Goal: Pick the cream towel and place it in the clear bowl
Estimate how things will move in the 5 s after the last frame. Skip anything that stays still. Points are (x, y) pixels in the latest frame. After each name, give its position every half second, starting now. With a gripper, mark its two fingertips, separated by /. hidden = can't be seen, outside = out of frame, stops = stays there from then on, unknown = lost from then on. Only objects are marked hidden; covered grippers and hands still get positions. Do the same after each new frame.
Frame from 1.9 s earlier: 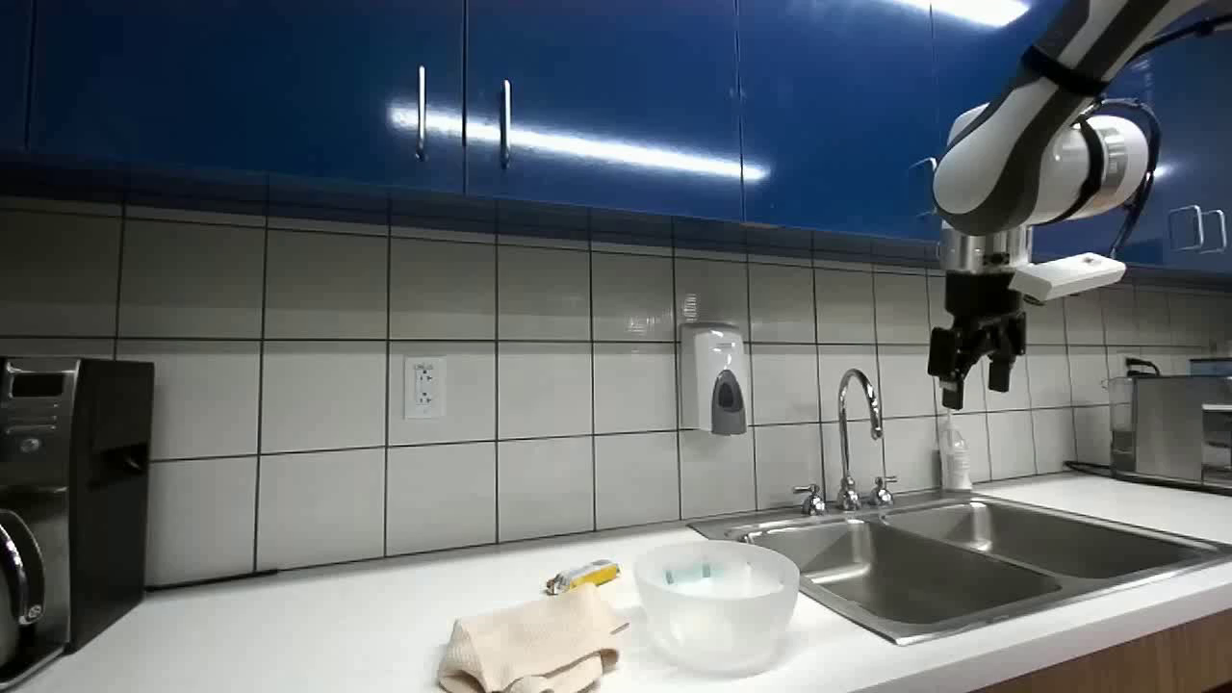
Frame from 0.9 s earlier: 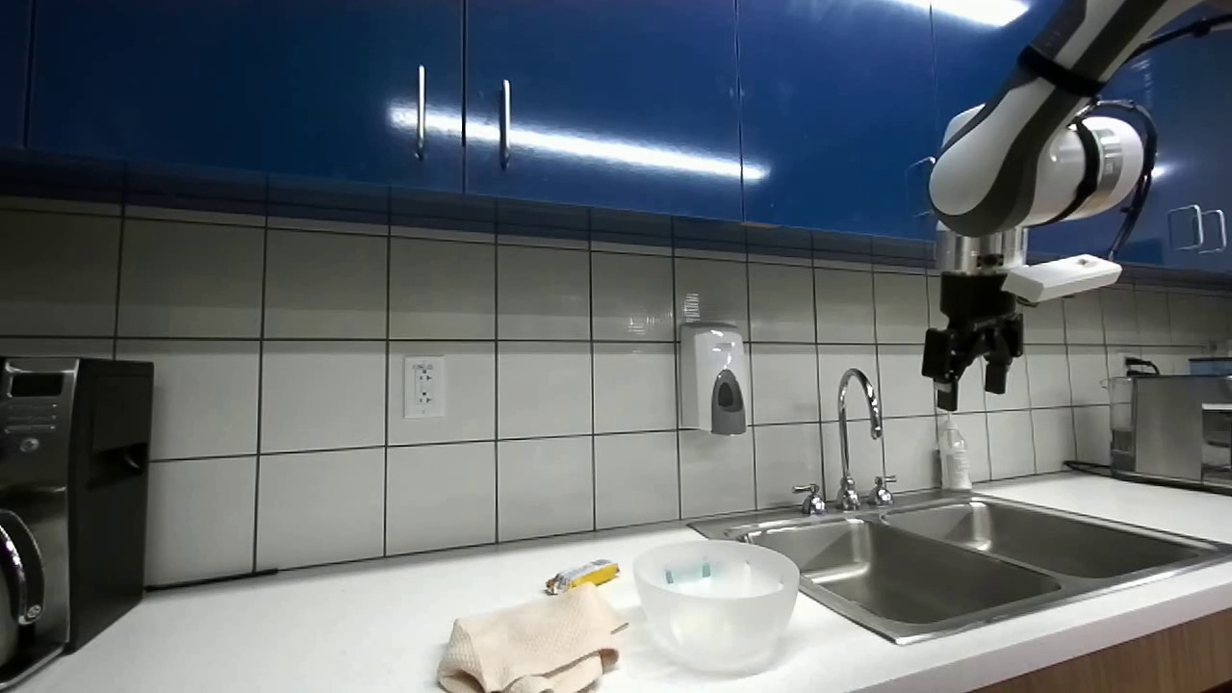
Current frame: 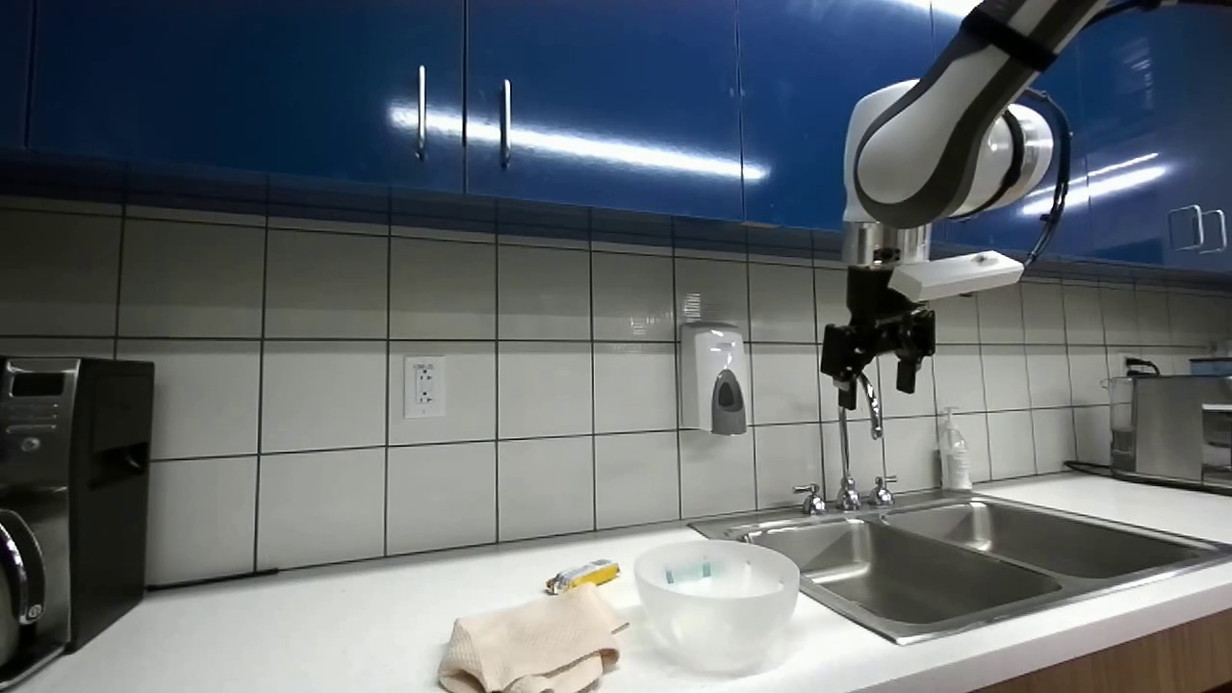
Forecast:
gripper: (902, 391)/(851, 408) (839, 400)/(786, 417) (780, 411)/(724, 429) (717, 421)/(659, 437) (657, 447)/(598, 465) (619, 487)/(560, 510) (614, 529)/(555, 557) (604, 564)/(545, 596) (594, 586)/(536, 621) (595, 611)/(538, 649) (586, 626)/(532, 662)

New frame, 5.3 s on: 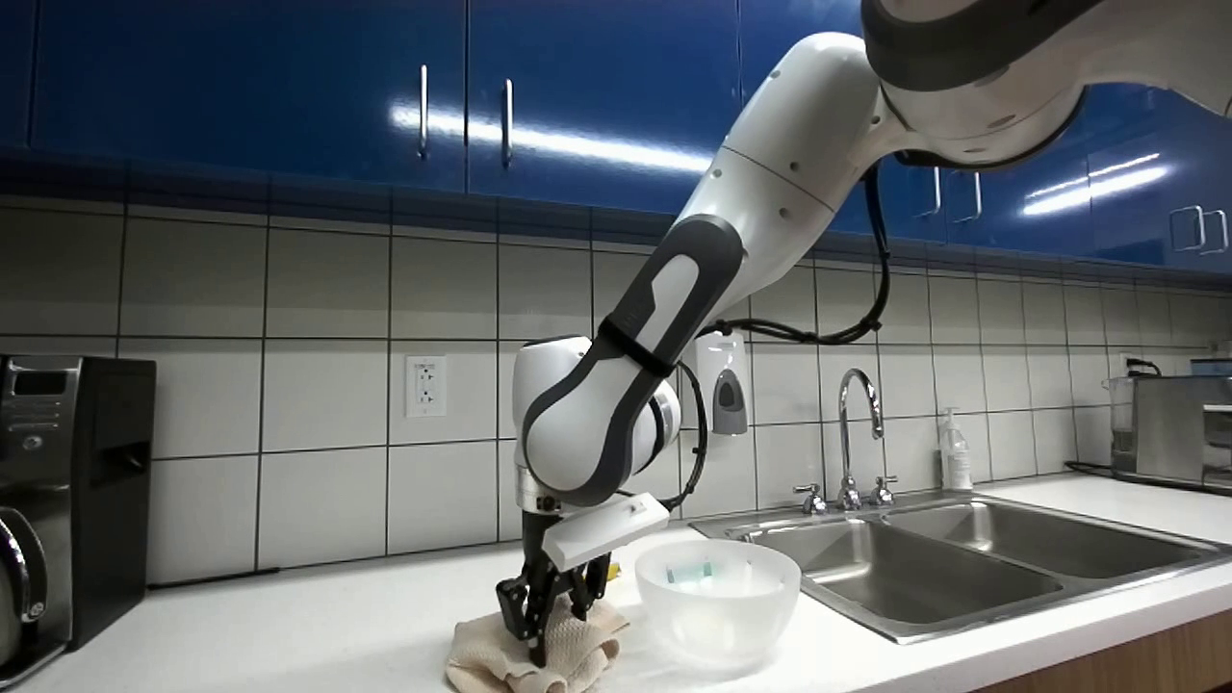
cream towel: (535, 649) (539, 651) (534, 622) (528, 590) (543, 559) (575, 526) (608, 500) (645, 512) (683, 524) (698, 538) (703, 570)
gripper: (576, 637)/(540, 661) (560, 649)/(554, 653) (551, 618)/(545, 621) (546, 565)/(540, 568) (547, 513)/(541, 515) (581, 479)/(576, 481) (626, 468)/(621, 469) (671, 477)/(667, 479) (700, 492)/(695, 494) (722, 509)/(717, 511) (737, 505)/(709, 518)

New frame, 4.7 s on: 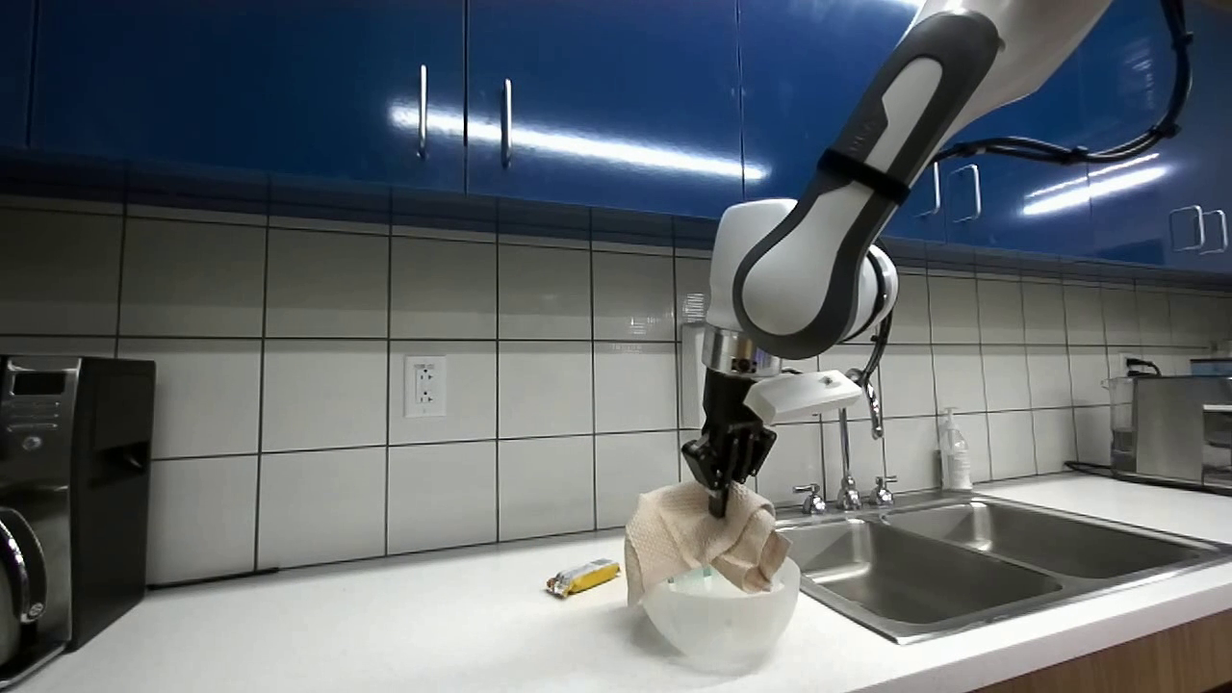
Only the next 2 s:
cream towel: (703, 541) (703, 584) stops
gripper: (726, 510)/(717, 514) (742, 501)/(705, 517) (749, 495)/(701, 515) (757, 487)/(708, 506) (773, 460)/(726, 477)

